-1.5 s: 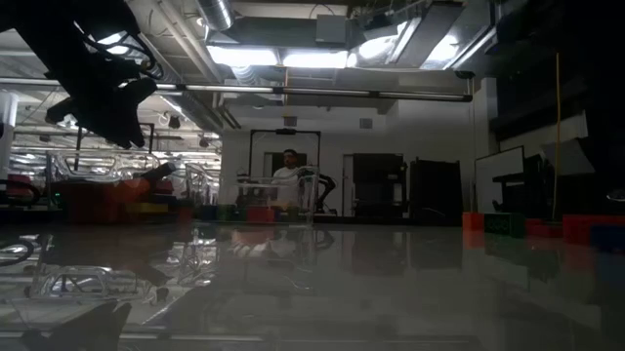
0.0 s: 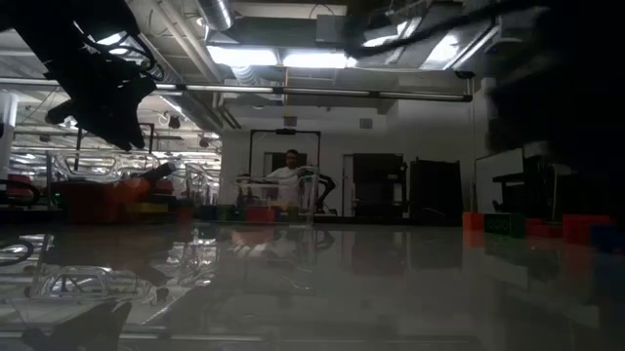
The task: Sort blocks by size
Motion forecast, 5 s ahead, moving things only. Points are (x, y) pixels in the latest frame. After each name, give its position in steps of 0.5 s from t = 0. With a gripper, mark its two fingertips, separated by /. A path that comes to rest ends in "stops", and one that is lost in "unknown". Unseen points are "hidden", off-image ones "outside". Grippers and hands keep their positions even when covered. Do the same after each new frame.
large green block: (504, 224) (504, 224) (504, 224) (504, 224) (504, 224) (504, 224) (504, 224) (504, 224) (495, 224) (456, 209) (371, 174)
robot's left gripper: (131, 148)/(142, 147) (131, 148)/(142, 147) (131, 148)/(142, 147) (131, 148)/(142, 147) (131, 148)/(142, 147) (131, 148)/(142, 147) (131, 148)/(142, 147) (130, 149)/(140, 148) (131, 148)/(142, 147) (160, 135)/(167, 132) (188, 94)/(187, 82)
robot's right gripper: outside (291, 165)/(287, 159) (266, 137)/(272, 136) (271, 140)/(284, 139) (346, 106)/(353, 110) (475, 172)/(476, 171) (477, 191)/(490, 185) (509, 221)/(520, 211) (516, 237)/(520, 233) (510, 240)/(512, 237) (373, 199)/(377, 203)

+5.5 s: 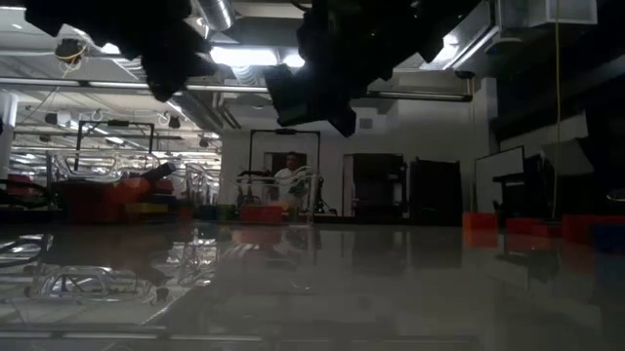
large green block: (289, 96) (284, 86) (283, 85) (279, 78) (274, 71) (267, 69) (235, 67) (194, 97) (154, 127) (112, 158) (94, 174)
robot's left gripper: (216, 71)/(211, 53) (257, 79)/(254, 61) (263, 91)/(263, 76) (274, 76)/(274, 60) (276, 64)/(275, 54) (274, 62)/(274, 53) (233, 74)/(234, 70) (154, 119)/(160, 119) (138, 132)/(146, 132) (136, 132)/(146, 133) (135, 136)/(152, 135)
robot's right gripper: (275, 99)/(278, 111) (271, 90)/(274, 103) (268, 87)/(271, 100) (267, 82)/(270, 96) (256, 62)/(258, 77) (255, 64)/(259, 81) (304, 46)/(305, 84) (468, 89)/(459, 120) (547, 127)/(547, 131) (619, 179)/(621, 168) (623, 220)/outside

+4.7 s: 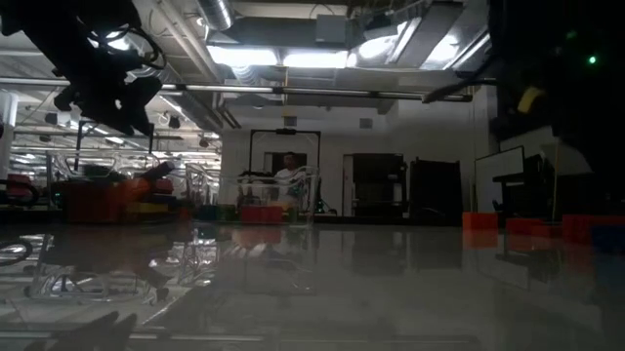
large red block: (595, 229) (595, 229) (583, 228) (489, 194) (368, 132) (339, 102) (334, 88) (334, 80) (334, 78) (332, 77) (327, 69)
robot's left gripper: (134, 133)/(149, 133) (136, 136)/(152, 135) (137, 135)/(154, 134) (180, 112)/(192, 102) (223, 70)/(220, 44) (279, 80)/(275, 56) (302, 84)/(298, 57) (308, 75)/(305, 49) stops
robot's right gripper: (623, 196)/outside outside outside (514, 211)/(520, 209) (351, 99)/(356, 112) (345, 87)/(348, 102) (337, 73)/(339, 87) (339, 66)/(340, 81) (340, 55)/(339, 72) (334, 57)/(334, 72) (336, 68)/(337, 82)

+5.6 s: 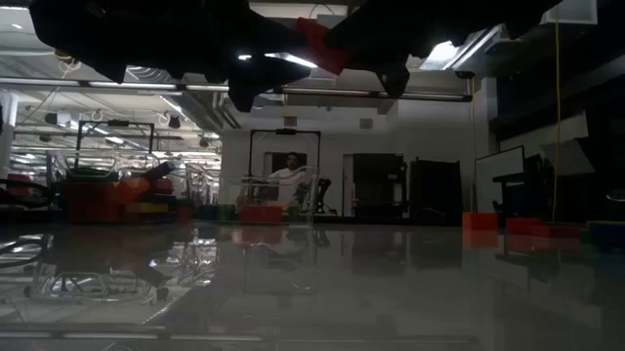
large red block: (318, 46) (316, 44) (307, 43) (299, 42) (270, 59) (203, 114) (135, 169) (131, 173) stops
blue block: (610, 239) (610, 239) (610, 239) (610, 239) (610, 239) (610, 239) (610, 239) (610, 239) (610, 239) (569, 229) (390, 158)
robot's left gripper: (309, 69)/(306, 44) (317, 48)/(313, 19) (317, 46)/(315, 35) (317, 40)/(315, 30) (255, 63)/(255, 58) (136, 123)/(145, 121) (128, 147)/(143, 146) (132, 146)/(147, 145) (132, 147)/(147, 145) (135, 151)/(150, 147) (187, 106)/(195, 91)
robot's right gripper: (323, 34)/(323, 50) (322, 31)/(322, 47) (321, 26)/(321, 43) (321, 18)/(321, 47) outside/(352, 41) (450, 127)/(450, 158) (573, 181)/(574, 194) (613, 212)/(617, 210) outside (592, 238)/(594, 232) (357, 151)/(367, 160)

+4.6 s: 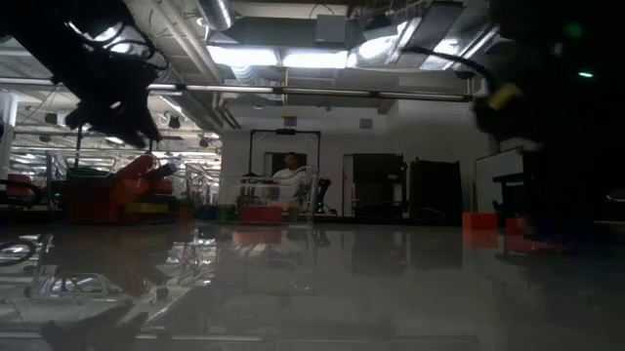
blue block: (549, 224) (333, 134) (326, 109) (323, 98) (322, 96) (318, 89) (317, 86) (318, 86) (319, 89) (323, 86) (261, 93)
robot's left gripper: (146, 145)/(159, 140) (187, 103)/(195, 85) (238, 91)/(246, 72) (291, 96)/(301, 78) (309, 92)/(323, 78) (308, 94)/(322, 81) (312, 97)/(326, 85) (316, 91)/(324, 84) (316, 93)/(323, 88) (317, 92)/(325, 87) (294, 88)/(301, 85)
robot's right gripper: (541, 228)/(547, 224) (320, 114)/(331, 126) (318, 84)/(329, 96) (319, 78)/(330, 90) (318, 77)/(329, 89) (316, 66)/(326, 79) (317, 64)/(326, 77) (316, 65)/(326, 78) (315, 67)/(325, 81) (308, 58)/(327, 84) (346, 28)/(363, 47)

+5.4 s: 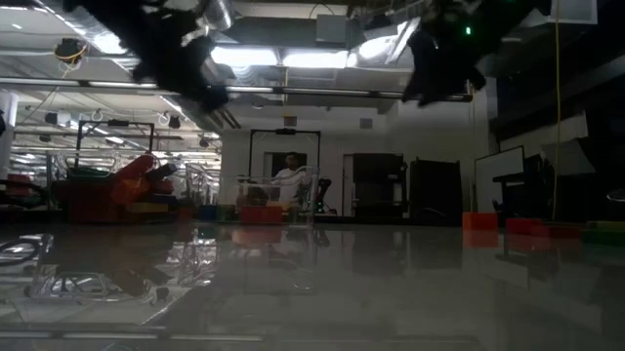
blue block: (212, 98) (149, 136) hidden hidden hidden hidden hidden hidden hidden hidden hidden
large orange-red block: (479, 221) (479, 221) (479, 221) (479, 221) (478, 221) (453, 215) (361, 175) (307, 103) (298, 72) (296, 62) (296, 58)
robot's left gripper: (206, 100)/(213, 99) (141, 131)/(151, 133) (134, 141)/(149, 144) (134, 141)/(149, 143) (134, 141)/(149, 143) (162, 132)/(177, 131) (210, 117)/(222, 110) (258, 126)/(266, 120) (290, 92)/(296, 81) (300, 75)/(307, 61) (303, 80)/(306, 75)
robot's right gripper: (404, 96)/(419, 101) (435, 174)/(443, 169) (462, 194)/(462, 186) (472, 201)/(469, 196) (482, 224)/(477, 217) (454, 226)/(454, 224) (339, 167)/(339, 170) (292, 88)/(292, 92) (282, 50)/(282, 55) (281, 37)/(281, 44) (281, 37)/(281, 44)

